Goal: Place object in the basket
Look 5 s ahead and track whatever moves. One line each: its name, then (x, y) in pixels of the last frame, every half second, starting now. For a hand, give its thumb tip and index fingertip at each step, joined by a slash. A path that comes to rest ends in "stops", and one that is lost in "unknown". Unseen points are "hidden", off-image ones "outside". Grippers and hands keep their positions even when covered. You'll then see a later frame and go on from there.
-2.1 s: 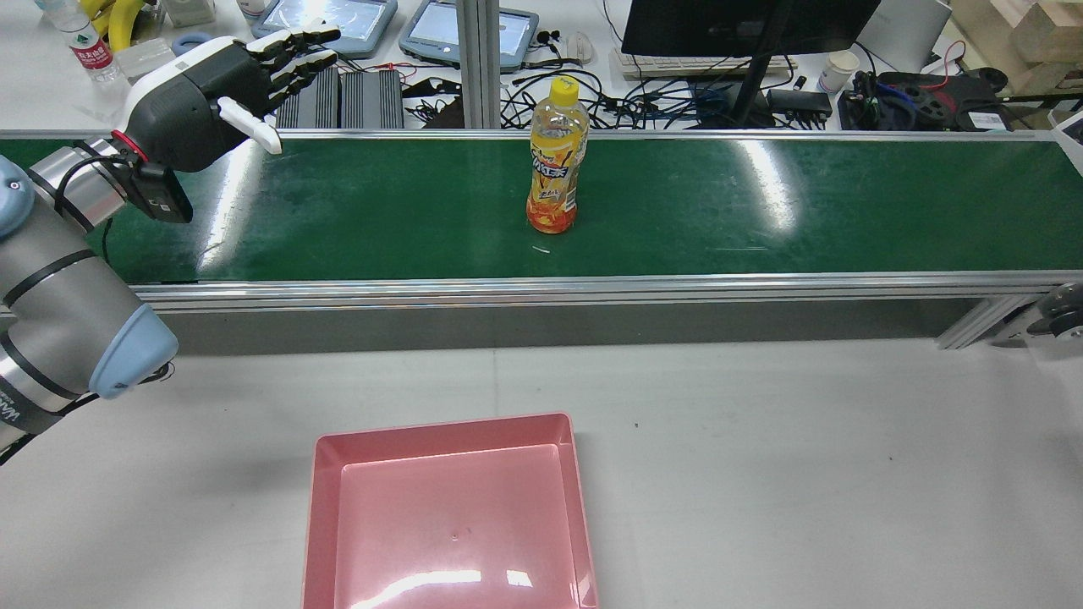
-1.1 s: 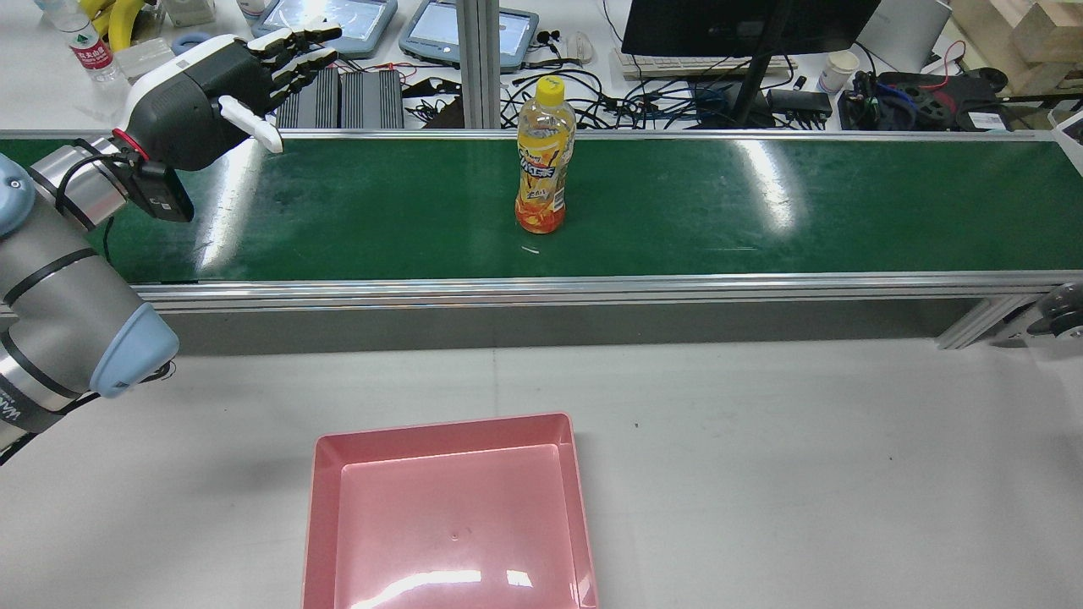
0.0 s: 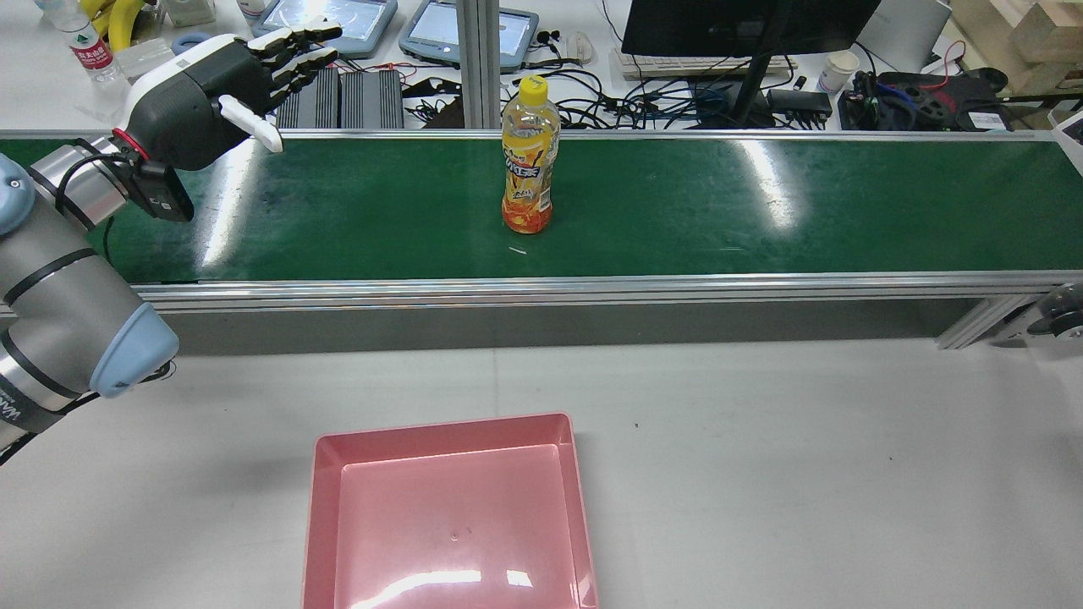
yellow-capped iced tea bottle: (530, 157) (523, 157) (516, 157) (509, 157) (502, 157) (496, 157) (489, 157) (482, 157) (475, 157) (469, 157) (463, 157)
black and white five-fingered robot hand: (277, 149)/(338, 32) (277, 149)/(338, 32) (277, 149)/(338, 32) (282, 153)/(341, 34) (290, 161)/(346, 38) (298, 169)/(350, 42) (314, 178)/(360, 47) (336, 184)/(378, 54) (363, 191)/(405, 66) (394, 196)/(437, 70) (430, 187)/(467, 64)

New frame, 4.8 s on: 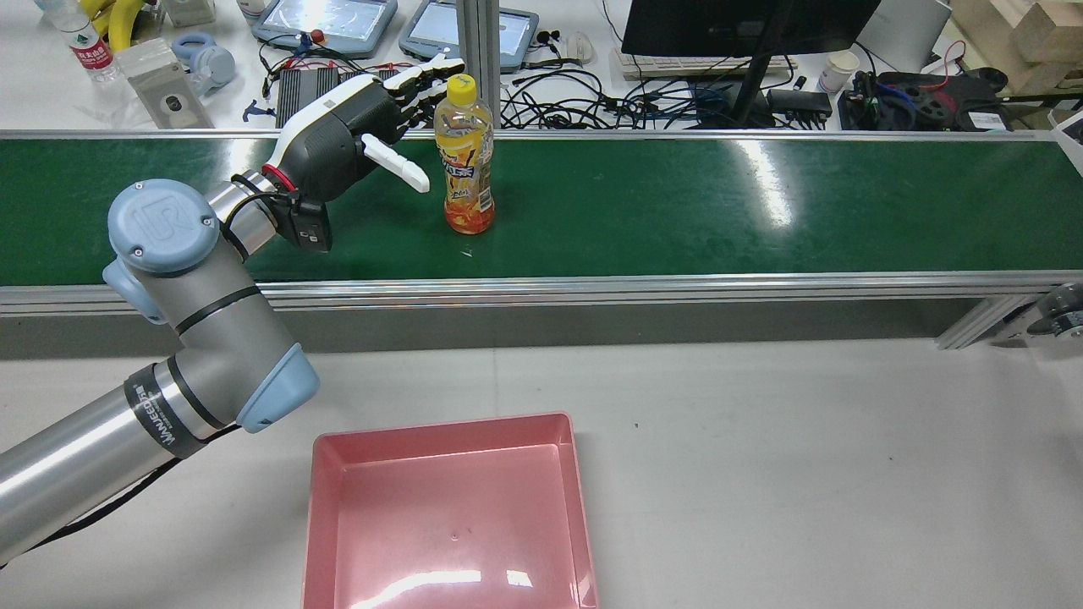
yellow-capped iced tea bottle: (465, 157) (459, 157) (454, 157) (450, 156) (442, 153) (447, 143) (454, 156) (467, 242) (479, 343) (428, 379) (422, 405)
black and white five-fingered robot hand: (425, 188)/(462, 64) (442, 184)/(477, 63) (452, 190)/(486, 82) (461, 195)/(495, 101) (477, 173)/(487, 111) (489, 158)/(494, 104) (500, 175)/(505, 115) (517, 275)/(524, 205) (526, 385)/(538, 310) (473, 430)/(489, 345) (442, 456)/(485, 350)

